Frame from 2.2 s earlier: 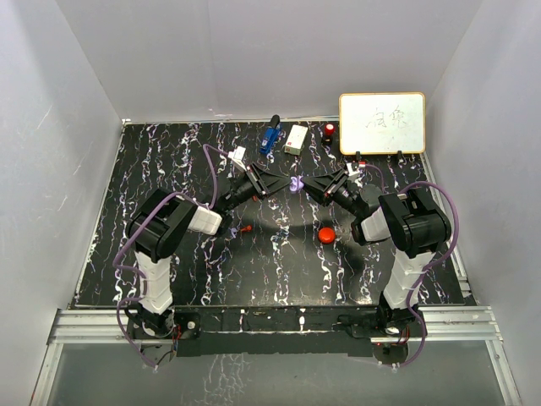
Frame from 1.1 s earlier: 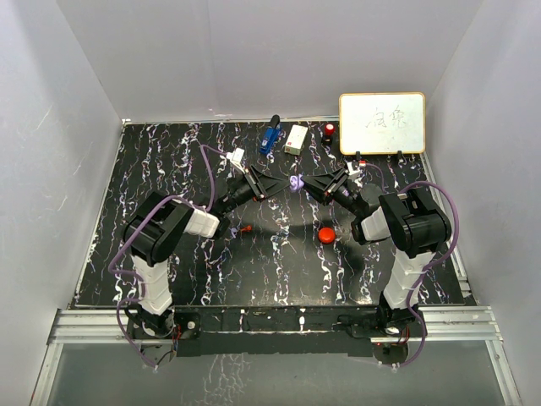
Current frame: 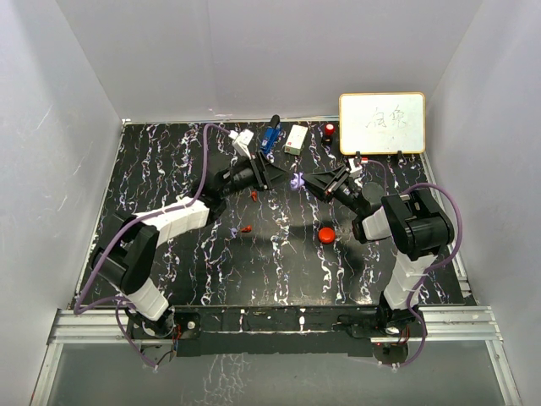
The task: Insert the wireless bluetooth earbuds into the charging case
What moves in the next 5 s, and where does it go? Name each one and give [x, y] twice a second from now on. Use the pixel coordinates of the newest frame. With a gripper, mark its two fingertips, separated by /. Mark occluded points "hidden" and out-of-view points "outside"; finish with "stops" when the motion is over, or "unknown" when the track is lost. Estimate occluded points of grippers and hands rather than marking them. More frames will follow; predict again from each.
robot's left gripper: [289, 176]/[294, 176] [297, 182]/[302, 183] [299, 185]/[304, 186] [301, 188]/[307, 190] [297, 189]/[305, 191] [297, 187]/[305, 189] [296, 184]/[304, 186] [285, 176]/[295, 179] [278, 177]/[289, 181] [284, 176]/[295, 181] [283, 176]/[295, 181]

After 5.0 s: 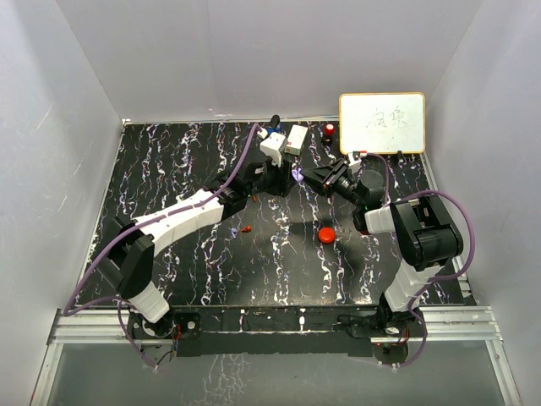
purple charging case: [297, 176] [297, 176] [297, 176] [297, 176] [297, 176] [296, 177] [292, 190] stops
robot's left gripper: [283, 176]/[295, 181] [282, 176]/[294, 180] [284, 177]/[296, 182] [283, 175]/[295, 180] [282, 175]/[294, 179] [273, 177]/[287, 180] [241, 206]/[254, 205] [228, 223]/[241, 223] [225, 230]/[237, 230] stops
robot's right gripper: [301, 171]/[301, 174] [301, 171]/[301, 174] [301, 171]/[301, 174] [301, 171]/[301, 174] [301, 171]/[301, 174] [301, 172]/[301, 175] [295, 184]/[296, 187] stops

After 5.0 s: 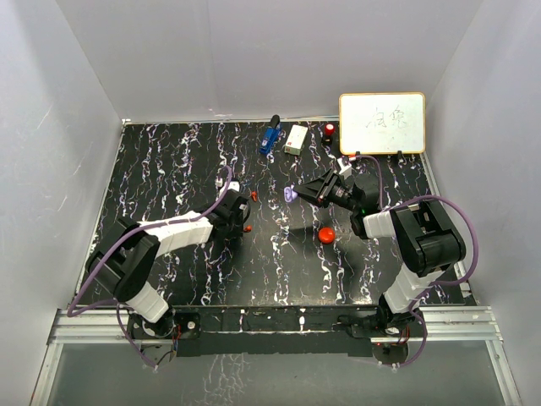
robot's left gripper: [228, 230]/[237, 230] [231, 229]/[240, 229] [239, 229]/[248, 229] [235, 229]/[244, 230] [236, 230]/[246, 232] [236, 233]/[246, 235] [236, 233]/[244, 235] [238, 233]/[244, 235] [238, 232]/[244, 234] [235, 231]/[246, 234] [232, 233]/[243, 235]

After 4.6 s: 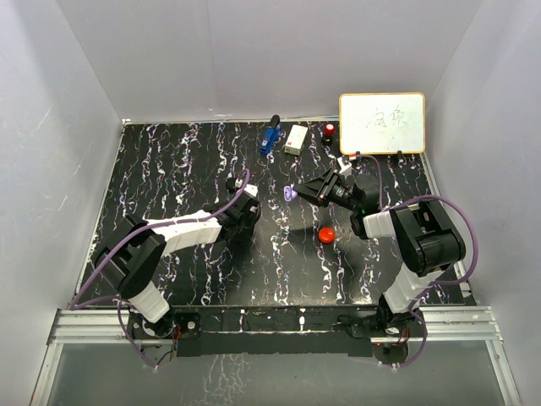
robot's left gripper: [235, 231]/[246, 234] [232, 233]/[242, 235] [230, 234]/[240, 236] [234, 231]/[245, 233] [236, 230]/[247, 233] [239, 230]/[248, 232] [241, 230]/[248, 232] [242, 230]/[247, 231] [240, 226]/[244, 227] [259, 186]/[263, 188] [272, 179]/[276, 182]

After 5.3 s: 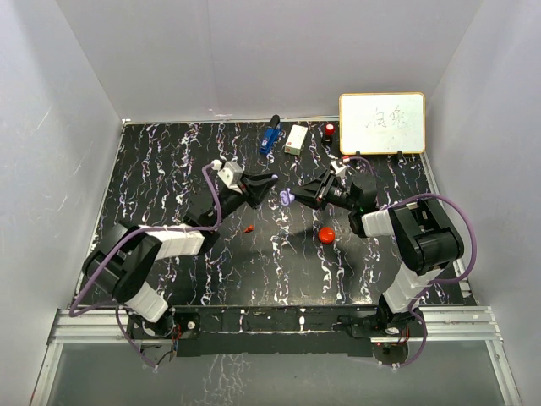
purple earbud: [275, 177] [280, 189] stops
robot's left gripper: [274, 175]/[277, 178] [279, 186]/[281, 190] [280, 187]/[282, 190] stops

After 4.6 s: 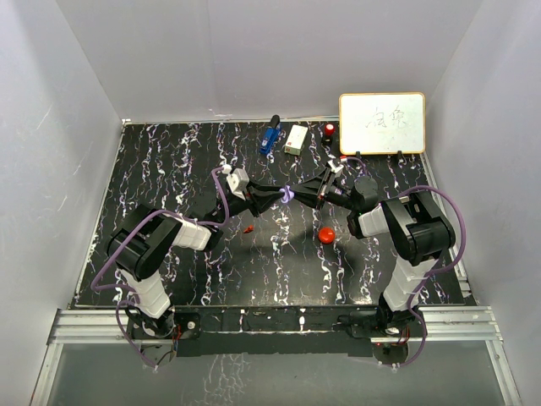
robot's left gripper: [283, 188]/[284, 192] [282, 187]/[285, 193] [278, 183]/[285, 195] [264, 173]/[276, 187] [261, 175]/[274, 189] [265, 179]/[278, 193] [267, 180]/[279, 194] [266, 179]/[279, 192] [264, 177]/[278, 190] stops

